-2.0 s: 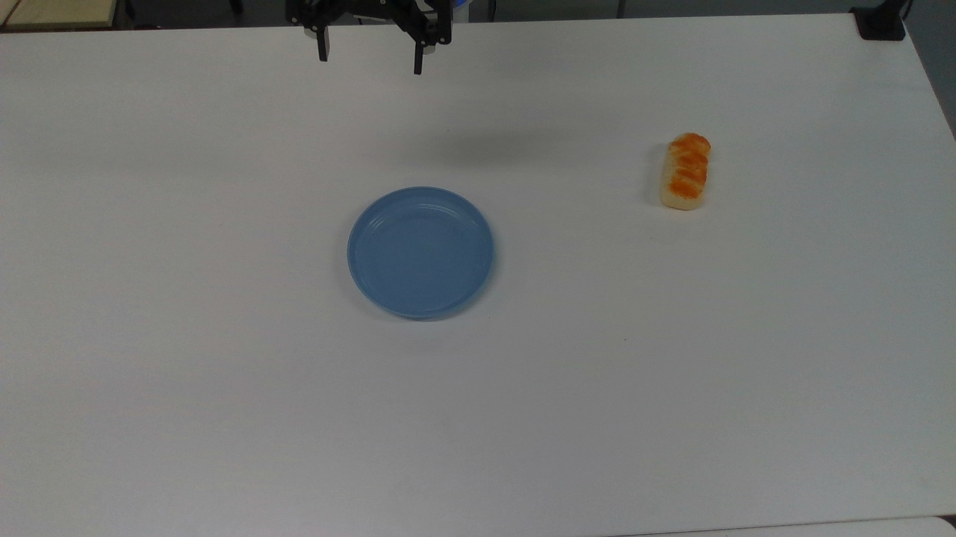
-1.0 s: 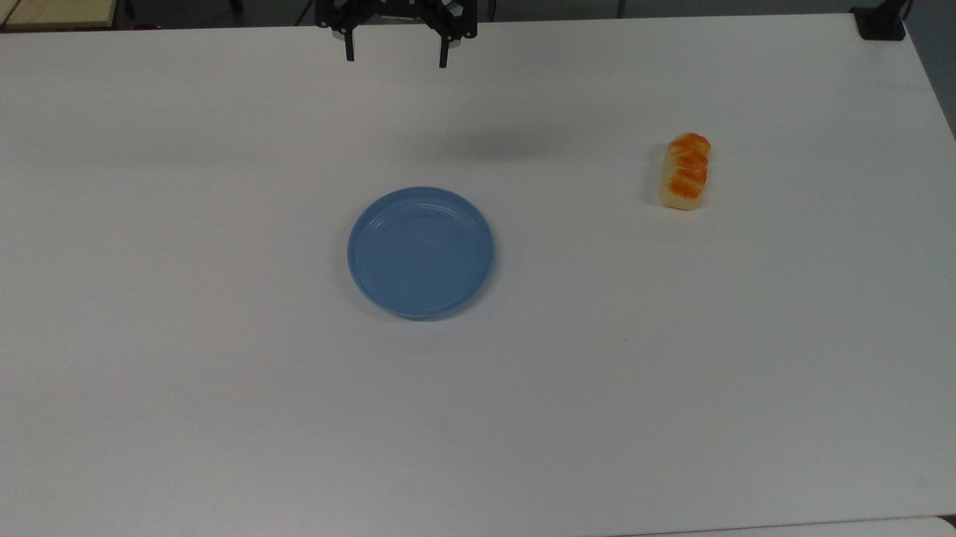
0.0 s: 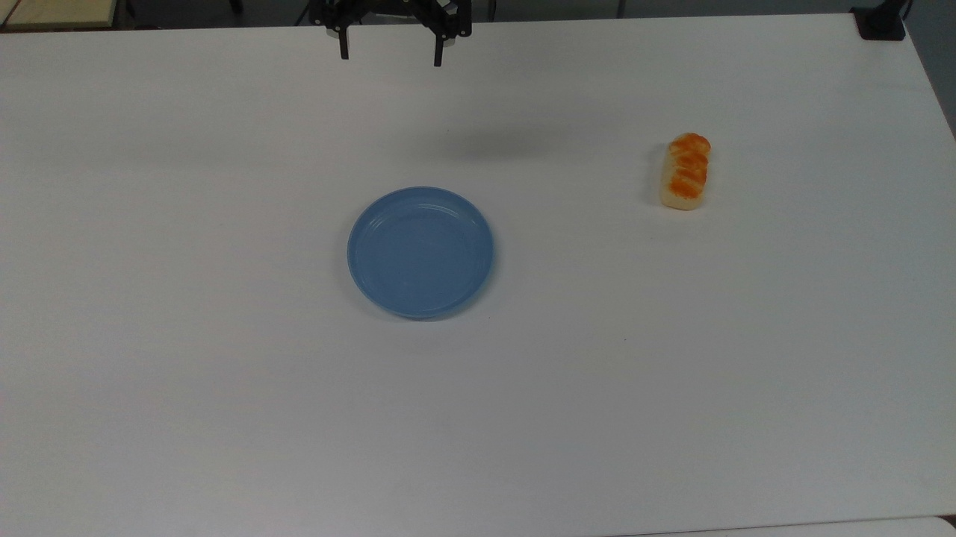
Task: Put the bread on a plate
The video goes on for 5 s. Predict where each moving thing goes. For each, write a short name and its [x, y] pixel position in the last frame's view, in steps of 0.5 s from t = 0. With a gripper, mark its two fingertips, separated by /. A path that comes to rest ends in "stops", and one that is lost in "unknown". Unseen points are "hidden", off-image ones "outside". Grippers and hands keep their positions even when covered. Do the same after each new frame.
bread roll: [686, 172] [686, 172] [686, 172] [686, 172] [686, 172] [686, 172] [686, 172] [685, 172] [683, 172] [683, 179] [621, 196]
gripper: [349, 54]/[433, 59] [299, 44]/[386, 46] [301, 35]/[387, 35] [414, 19]/[496, 14] [580, 51]/[655, 54] [638, 107]/[703, 118] [659, 119]/[721, 132] [659, 154]/[718, 170] [665, 162]/[709, 174] [679, 172]/[707, 179] [613, 188]/[644, 197]

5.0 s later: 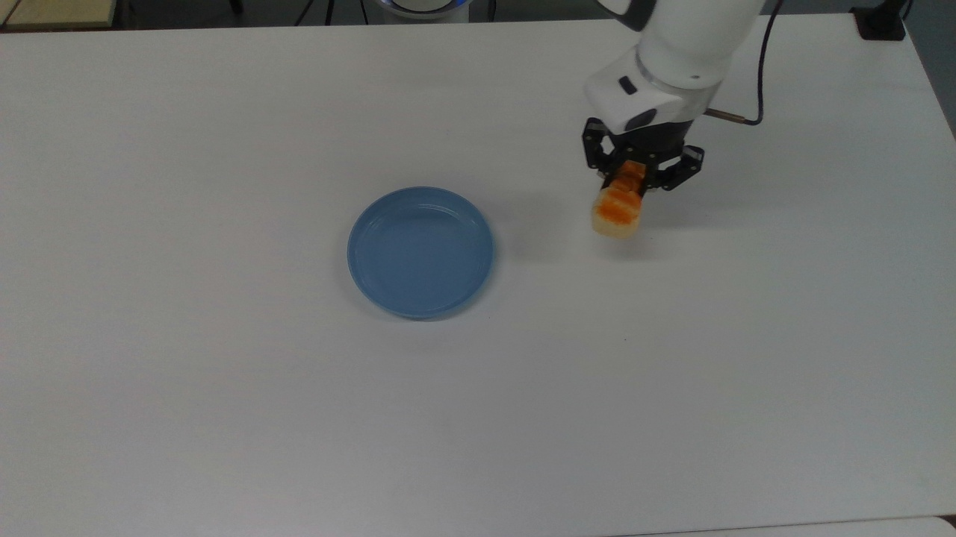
bread roll: [623, 195] [545, 209] [474, 222] [436, 227] [426, 230] [430, 236] [437, 241] [445, 242] stops
gripper: [615, 188]/[645, 196] [534, 200]/[566, 208] [455, 215]/[487, 224] [428, 219]/[460, 227] [412, 219]/[443, 225] [419, 233]/[449, 237] [405, 229]/[465, 238] [394, 224]/[460, 236] [341, 100]/[420, 111] [243, 1]/[333, 0] outside

